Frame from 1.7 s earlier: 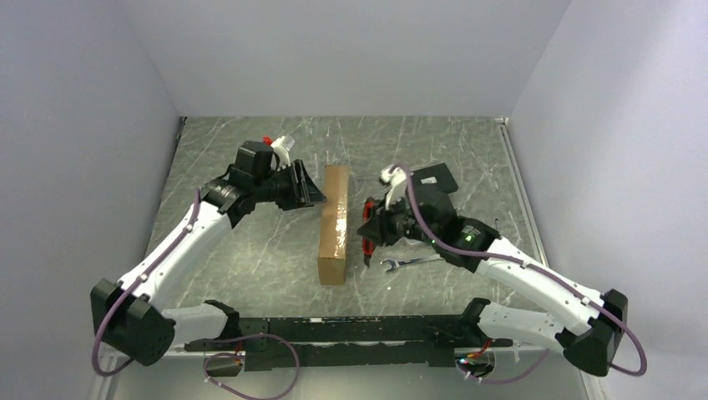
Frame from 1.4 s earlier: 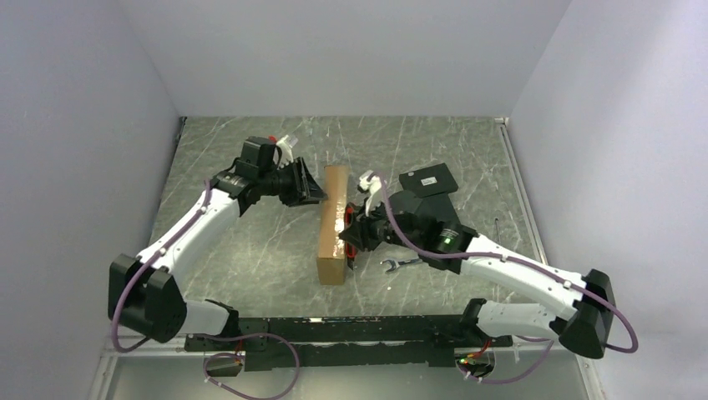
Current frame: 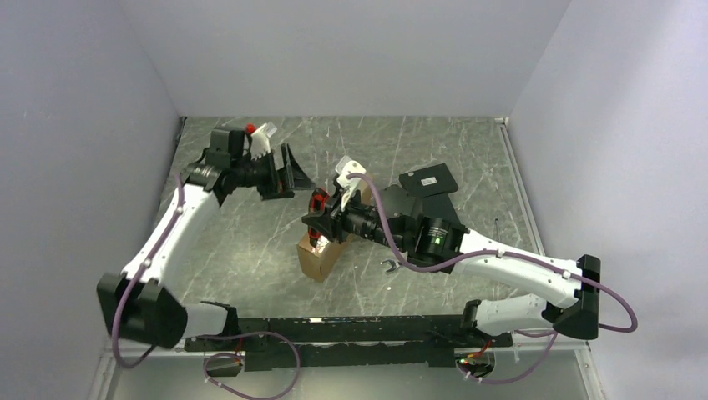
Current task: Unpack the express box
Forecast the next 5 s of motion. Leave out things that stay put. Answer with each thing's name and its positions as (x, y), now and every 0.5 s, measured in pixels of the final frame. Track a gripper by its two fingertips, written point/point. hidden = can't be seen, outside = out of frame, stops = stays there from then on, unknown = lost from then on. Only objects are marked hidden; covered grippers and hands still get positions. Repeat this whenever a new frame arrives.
red utility knife: (317, 217) (341, 214) (337, 221) (330, 221) (323, 222) (316, 222) (312, 224) (310, 225) (309, 226) (313, 233) (316, 242)
robot's left gripper: (295, 194)/(315, 186) (330, 183)/(355, 187) (338, 179)/(363, 186) (343, 185)/(367, 194) stops
robot's right gripper: (305, 215)/(309, 208) (326, 212)/(332, 207) (326, 218)/(331, 212) (321, 212)/(327, 207) (308, 218)/(314, 212) (299, 222)/(304, 215) (295, 225)/(300, 218) (294, 224)/(299, 218) (294, 225)/(299, 218) (297, 232)/(302, 225) (304, 238)/(309, 232)

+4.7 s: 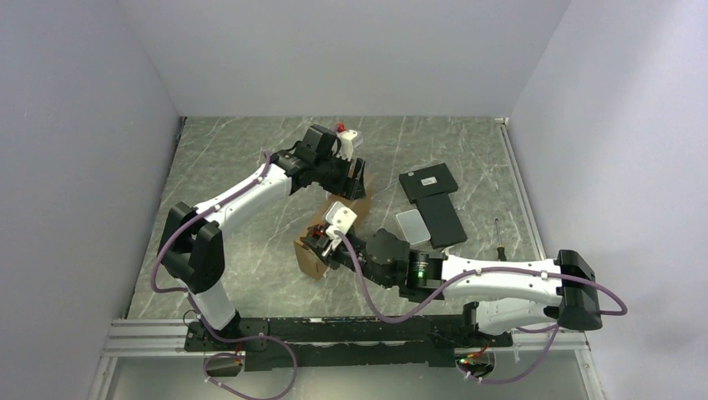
brown cardboard box: (333, 230) (333, 230) (333, 230) (334, 230) (337, 231) (335, 231) (332, 229) (323, 229) (305, 239) stops
red utility knife: (315, 236) (317, 246) (322, 258) (331, 260) (343, 264) (339, 263) (357, 202) (450, 184) (388, 185) (380, 192) (371, 199)
robot's left gripper: (346, 188)/(364, 196) (346, 188)/(364, 196) (346, 188)/(364, 195) (346, 188)/(365, 195) (346, 187)/(365, 194) (347, 187)/(366, 194) (349, 188)/(367, 197) (347, 200)/(357, 217) (332, 215)/(340, 234) stops
robot's right gripper: (302, 236)/(307, 229) (303, 241)/(308, 234) (310, 248)/(315, 241) (317, 249)/(322, 243) (326, 253)/(332, 246) (321, 250)/(326, 244) (343, 198)/(351, 192) (448, 172)/(456, 172) (379, 176)/(386, 175) (365, 184)/(372, 183) (362, 188)/(369, 186)

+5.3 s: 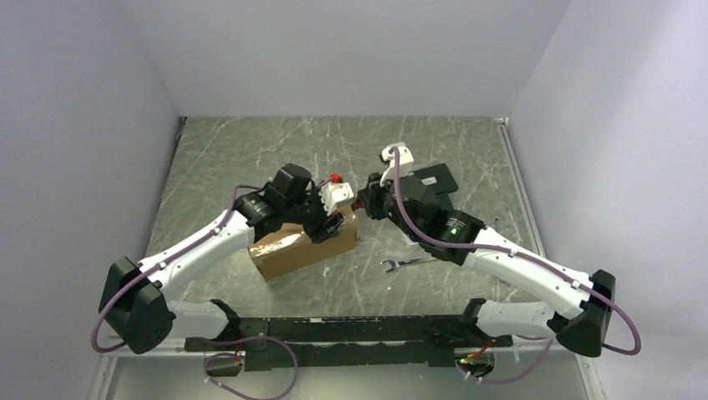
red utility knife: (366, 202) (368, 211) (370, 213) (391, 206) (426, 196) (403, 197) (390, 173) (385, 159) (382, 150) (379, 145) (379, 145)
robot's left gripper: (330, 214)/(338, 232) (332, 213)/(340, 231) (332, 212)/(340, 231) (332, 212)/(340, 230) (332, 212)/(340, 230) (325, 206)/(335, 223) (323, 205)/(334, 221) (324, 206)/(335, 222) (324, 206)/(335, 222) (325, 205)/(336, 220) (313, 200)/(338, 207)
robot's right gripper: (361, 191)/(368, 189) (361, 199)/(368, 197) (366, 203)/(373, 201) (370, 204)/(377, 202) (427, 185)/(435, 185) (397, 191)/(403, 191) (382, 162)/(386, 164) (388, 152)/(391, 157) (386, 149)/(395, 161) (382, 148)/(399, 154) (367, 234)/(386, 234)

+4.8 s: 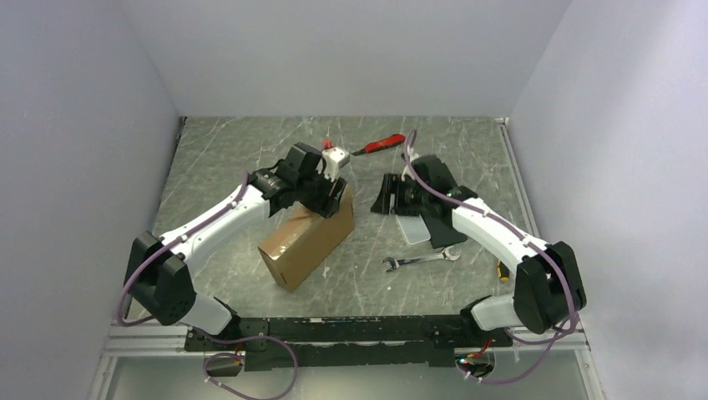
brown cardboard box: (308, 238) (313, 238) (313, 236) (310, 227) (312, 228) (303, 233) (311, 235) (334, 234) stops
robot's left gripper: (321, 198)/(337, 209) (311, 196)/(340, 203) (306, 212)/(333, 221) (298, 207)/(313, 198) (288, 220)/(305, 206) (252, 217)/(279, 206) (282, 247)/(301, 230) (282, 236)/(299, 224) (284, 245)/(296, 237) (281, 249)/(297, 239) (280, 250)/(293, 242)
robot's right gripper: (371, 209)/(390, 210) (347, 234)/(364, 233) (339, 232)/(355, 232) (345, 229)/(360, 229) (348, 228)/(365, 227) (328, 231)/(346, 228) (336, 234)/(357, 235) (358, 224)/(378, 225) (363, 226)/(373, 227) stops

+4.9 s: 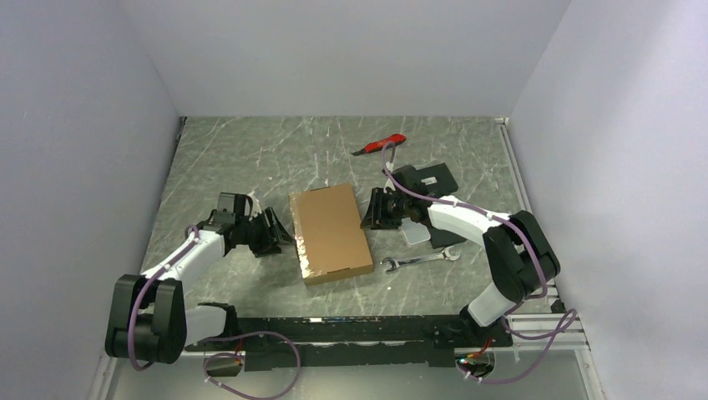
robot's left gripper: (281, 249)/(293, 242) (275, 251)/(289, 242) (275, 254)/(289, 245) (278, 238)/(291, 229) (282, 236)/(292, 226) (275, 222)/(290, 209) (280, 206)/(293, 195) (282, 207)/(292, 199) (280, 209)/(288, 202) (282, 220)/(292, 209) (297, 240)/(301, 236)
robot's right gripper: (362, 225)/(371, 227) (361, 225)/(370, 227) (361, 225)/(370, 227) (361, 224)/(370, 226) (364, 229)/(374, 231) (357, 205)/(372, 207) (353, 201)/(367, 204) stops

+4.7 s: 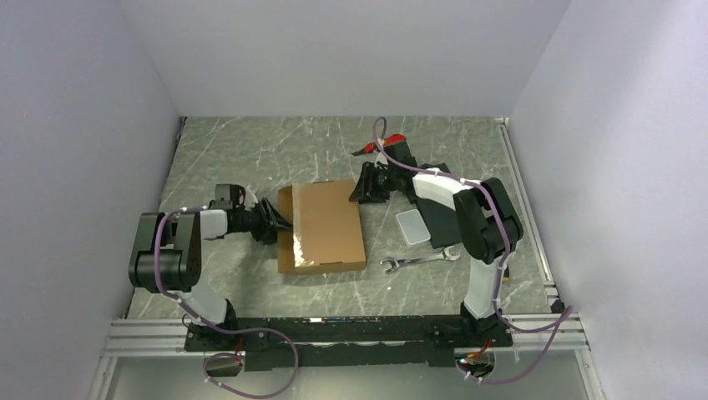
brown cardboard box: (323, 227) (327, 222) (318, 219) (303, 216) (295, 215) (295, 217) (293, 217) (302, 220) (306, 222) stops
robot's left gripper: (288, 236)/(295, 228) (294, 233)/(295, 232) (282, 216)/(282, 215) (272, 201)/(272, 201) (279, 200)/(279, 200) (280, 201)/(280, 201) (279, 201)/(279, 201) (275, 201)/(275, 201) (274, 193)/(274, 193) stops
robot's right gripper: (351, 199)/(360, 201) (354, 201)/(370, 203) (361, 195)/(387, 194) (352, 210)/(380, 205) (330, 202)/(359, 202) (307, 191)/(341, 196) (302, 203)/(335, 206) (320, 208)/(349, 212) (344, 219)/(373, 223) (358, 212)/(390, 208) (336, 217)/(365, 214)

